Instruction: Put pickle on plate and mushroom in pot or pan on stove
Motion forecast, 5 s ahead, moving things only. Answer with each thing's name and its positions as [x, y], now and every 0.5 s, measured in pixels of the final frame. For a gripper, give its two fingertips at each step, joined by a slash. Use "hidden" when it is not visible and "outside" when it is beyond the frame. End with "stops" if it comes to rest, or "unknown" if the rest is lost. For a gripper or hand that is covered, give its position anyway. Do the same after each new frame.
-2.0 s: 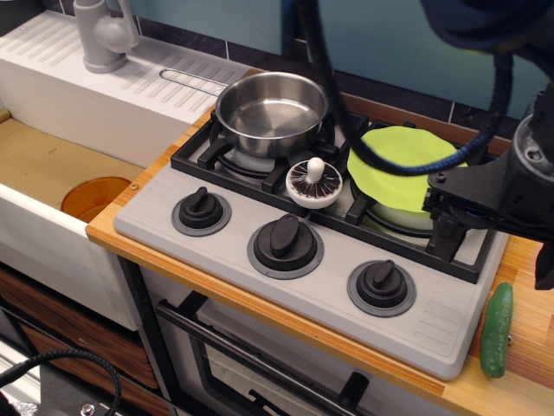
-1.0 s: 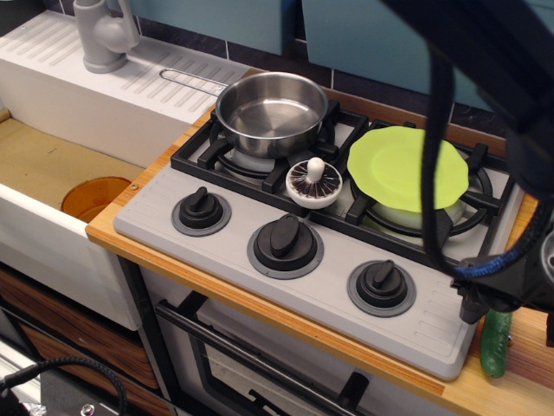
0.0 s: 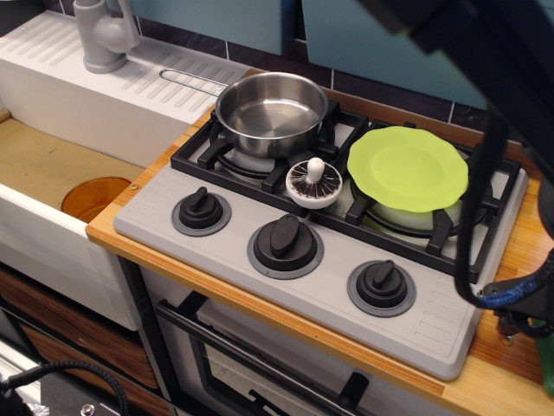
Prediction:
green pickle: [547, 348] [534, 352] [520, 355] [492, 282] [448, 221] [436, 207] [445, 206] [420, 155] [390, 127] [393, 149] [408, 177]
lime green plate: [408, 169] [408, 169] [408, 169] [408, 169] [402, 165] [388, 153] stops
black robot gripper: [505, 334]/[552, 354] [501, 340]/[548, 355] [498, 346]/[542, 357] [474, 276]/[512, 286] [432, 217]/[466, 229] [418, 203]/[456, 214] [428, 201]/[466, 213] [406, 151]/[444, 163] [380, 122]/[412, 134] [369, 140]/[414, 157] [358, 161]/[427, 184]

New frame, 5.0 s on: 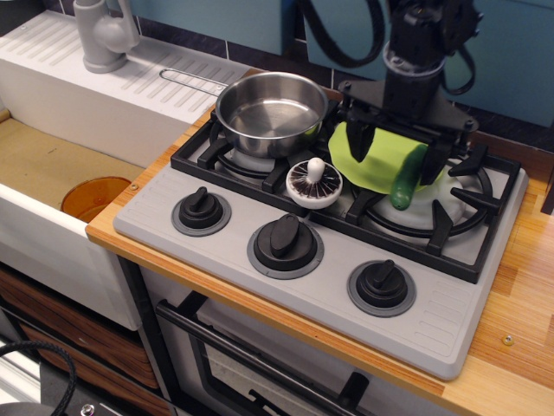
green pickle: [408, 177] [415, 180] stops
black robot gripper: [358, 161]/[427, 184] [359, 146]/[430, 171] [355, 134]/[428, 160] [333, 139]/[403, 164] [312, 143]/[379, 167] [294, 153]/[361, 177] [283, 160]/[349, 184] [283, 165]/[343, 187] [283, 172]/[333, 191] [299, 176]/[324, 183] [290, 177]/[316, 185]

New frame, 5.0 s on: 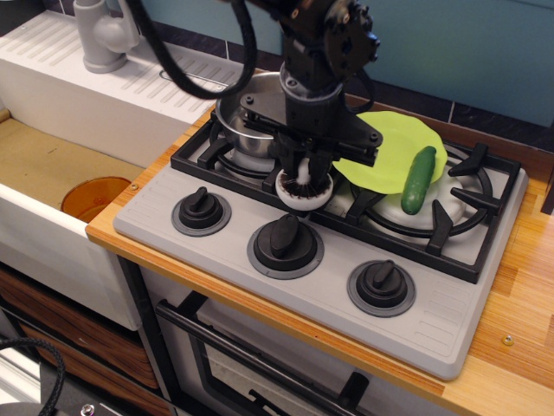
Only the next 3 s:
white toy mushroom: [305, 186] [313, 115] [311, 77] [294, 89] [285, 107] [278, 122] [277, 121]
black robot gripper: [290, 177]/[316, 185] [299, 103]/[326, 111] [298, 64]/[324, 72] [282, 77]/[305, 84] [272, 96]/[294, 104] [261, 99]/[310, 116] [261, 94]/[321, 117]

